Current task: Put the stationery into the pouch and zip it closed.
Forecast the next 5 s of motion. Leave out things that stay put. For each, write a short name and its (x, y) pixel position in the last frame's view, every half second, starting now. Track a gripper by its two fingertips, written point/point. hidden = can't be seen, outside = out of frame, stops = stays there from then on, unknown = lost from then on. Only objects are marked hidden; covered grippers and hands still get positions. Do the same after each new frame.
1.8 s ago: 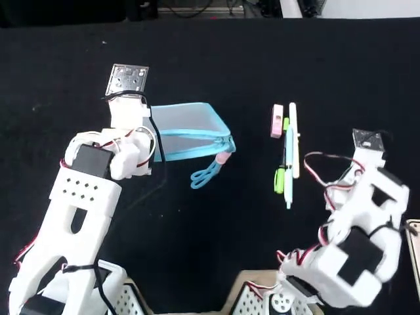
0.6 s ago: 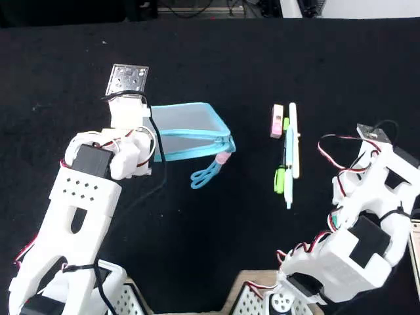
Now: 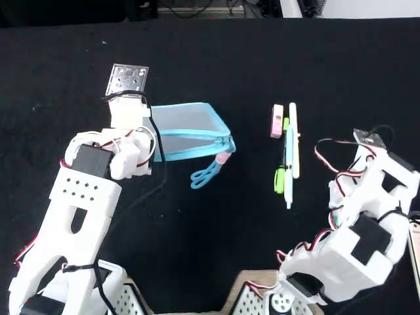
green and white glue stick: (345, 213) (345, 211) hidden (286, 172) (218, 136) (186, 127) (193, 132) (194, 145) (182, 139) hidden hidden
right gripper: (343, 202)/(358, 212) (343, 201)/(356, 211) (342, 180)/(357, 187) (281, 155)/(301, 153) (206, 128)/(227, 116) (173, 123)/(190, 110) (182, 129)/(199, 117) (190, 147)/(205, 136) (173, 139)/(189, 128) (194, 126)/(210, 117) (236, 117)/(255, 113)

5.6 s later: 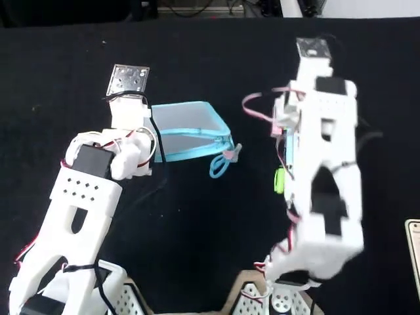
right gripper: (287, 105)/(308, 107) (271, 106)/(290, 107) (270, 108)/(286, 109) (277, 113)/(288, 114) (316, 147)/(326, 151) (354, 182)/(364, 188) (352, 193)/(362, 201) (351, 193)/(364, 203) (356, 187)/(371, 199) (350, 193)/(364, 205) (346, 198)/(361, 210)

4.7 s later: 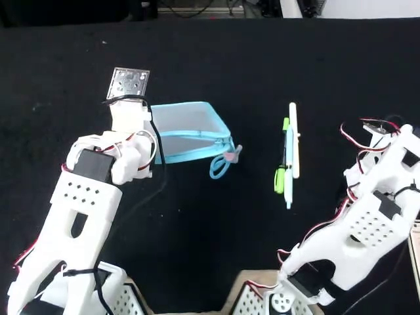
pink eraser: hidden hidden hidden hidden hidden (345, 194) hidden (193, 109) (192, 107) hidden hidden
right gripper: (347, 195)/(362, 207) (345, 200)/(360, 211) (343, 203)/(357, 213) (343, 204)/(355, 213) (346, 203)/(356, 211) (345, 181)/(357, 186) (297, 136)/(312, 137) (214, 111)/(228, 107) (178, 98)/(193, 93) (278, 143)/(293, 143) (331, 197)/(345, 200)

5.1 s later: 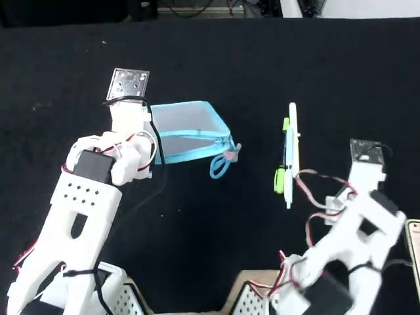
blue mesh zipper pouch: (181, 133) (181, 133) (181, 133) (181, 133) (181, 133) (181, 133) (181, 133) (181, 131) (181, 135) (180, 139) (178, 142)
pink eraser: hidden hidden hidden hidden hidden (281, 178) (211, 139) (180, 128) (187, 142) (200, 154) (214, 162)
right gripper: (339, 207)/(351, 211) (341, 212)/(353, 217) (343, 216)/(355, 222) (348, 217)/(359, 224) (334, 196)/(346, 201) (276, 164)/(290, 165) (199, 130)/(214, 123) (167, 119)/(181, 110) (173, 132)/(187, 124) (187, 145)/(201, 137) (201, 153)/(216, 146)

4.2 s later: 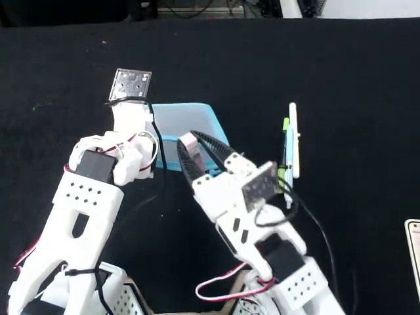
pink eraser: (192, 150) (206, 158) (219, 165) hidden hidden hidden hidden (337, 215) hidden hidden hidden
right gripper: (178, 140)/(192, 131) (193, 148)/(207, 141) (207, 157)/(222, 150) (245, 173)/(260, 169) (299, 194)/(313, 196) (325, 202)/(339, 207) (334, 202)/(346, 207) (339, 201)/(350, 208) (336, 203)/(349, 212) (334, 203)/(350, 213) (334, 199)/(351, 209)

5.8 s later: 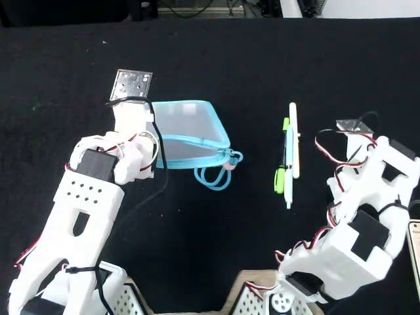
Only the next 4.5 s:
pink eraser: hidden hidden hidden hidden (334, 209) (336, 193) (244, 141) (218, 137) (208, 144) (198, 152)
right gripper: (334, 192)/(351, 201) (331, 193)/(348, 203) (330, 194)/(347, 203) (335, 197)/(347, 206) (336, 198)/(346, 205) (335, 179)/(347, 183) (234, 137)/(252, 130) (206, 135)/(225, 125) (197, 142)/(214, 134) (188, 150)/(203, 142)

